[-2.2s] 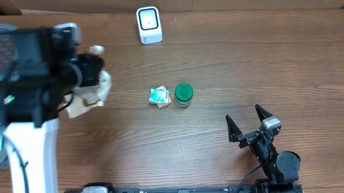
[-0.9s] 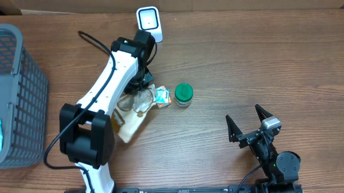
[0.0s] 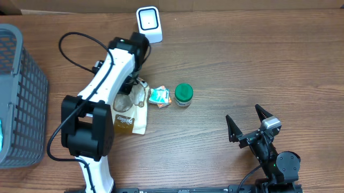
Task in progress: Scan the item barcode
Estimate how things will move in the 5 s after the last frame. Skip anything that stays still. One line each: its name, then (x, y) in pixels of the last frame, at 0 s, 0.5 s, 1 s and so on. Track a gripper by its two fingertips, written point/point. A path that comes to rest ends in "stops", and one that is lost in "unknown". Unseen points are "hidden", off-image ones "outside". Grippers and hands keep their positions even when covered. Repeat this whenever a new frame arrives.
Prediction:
beige and brown snack pouch: (130, 106) (130, 105) (138, 105) (142, 105) stops
robot's left gripper: (118, 90)/(119, 87) (119, 93)/(120, 90) (132, 92)/(133, 88) (122, 90)/(135, 72) (73, 37)/(104, 19) outside outside outside outside outside outside

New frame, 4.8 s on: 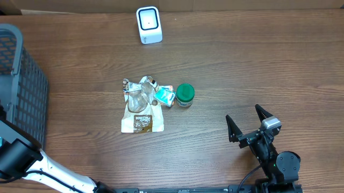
light blue wipes packet: (0, 136) (0, 136) (0, 136) hidden hidden (125, 110) (122, 110) stops
robot's left gripper: outside outside outside outside outside (56, 46)/(56, 46) (87, 46)/(87, 46) (111, 60)/(114, 59) (133, 65)/(142, 65) (113, 62)/(129, 60) (81, 61)/(102, 57)
robot's right gripper: (229, 117)/(255, 106) (229, 117)/(255, 106) (229, 117)/(255, 106) (229, 117)/(255, 106) (229, 117)/(255, 106) (229, 117)/(255, 106) (229, 117)/(255, 106) (229, 117)/(255, 106) (229, 117)/(254, 106) (224, 120)/(246, 111) (223, 101)/(247, 97)

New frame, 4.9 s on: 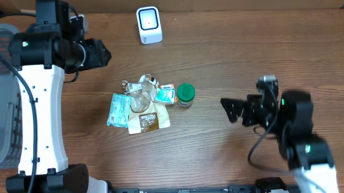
robot's left gripper: (86, 61)/(105, 57) (68, 63)/(90, 57) (67, 64)/(95, 58) stops
robot's right gripper: (224, 103)/(247, 98) (220, 89)/(244, 88) (221, 88)/(244, 87) (223, 87)/(246, 86) (215, 81)/(238, 77) (211, 87)/(234, 81) (203, 90)/(226, 84) (203, 90)/(225, 84) (202, 83)/(224, 78) (213, 45)/(240, 40) (199, 77)/(222, 69)

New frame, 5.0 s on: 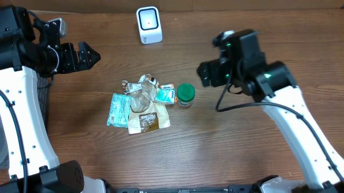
jar with green lid: (185, 95) (185, 95) (185, 95) (185, 95) (185, 95) (185, 95) (186, 95) (190, 96) (204, 98) hidden hidden
robot's right gripper: (199, 77)/(222, 69) (183, 86)/(208, 79) (181, 79)/(203, 77) (176, 88)/(198, 87) (176, 95)/(196, 94) (178, 95)/(197, 95) (182, 93)/(196, 92) (185, 97)/(198, 93) (200, 101)/(210, 90) (201, 101)/(204, 87) (195, 100)/(199, 86)

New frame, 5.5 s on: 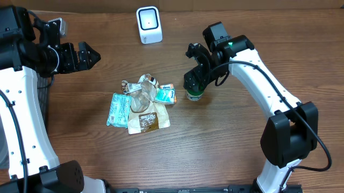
jar with green lid: (195, 90) (195, 90) (195, 90) (195, 90) (195, 90) (195, 90) (196, 90) (198, 70) (194, 62) (189, 59) (189, 58)
robot's right gripper: (188, 88)/(205, 75) (190, 81)/(212, 74) (187, 83)/(208, 76) (184, 89)/(204, 80) (185, 90)/(204, 81) (189, 91)/(204, 84) (191, 91)/(203, 85) (195, 70)/(207, 67) (196, 62)/(202, 61) (193, 60)/(195, 60) (193, 60)/(196, 60)

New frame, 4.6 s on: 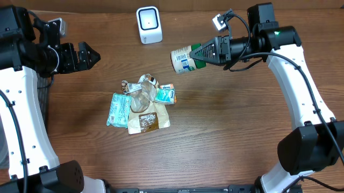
jar with green lid: (188, 58) (189, 58) (189, 58) (183, 64) (175, 53) (161, 16) (150, 3) (147, 8) (146, 8) (172, 24) (205, 44)
robot's right gripper: (193, 60)/(196, 60) (193, 60)/(196, 60) (192, 60)/(196, 60) (186, 66)/(190, 63) (179, 72)/(189, 68) (166, 26)/(181, 15) (153, 17)/(159, 2) (148, 16)/(151, 4) (148, 16)/(151, 4) (153, 22)/(155, 9) (192, 34)/(206, 19)

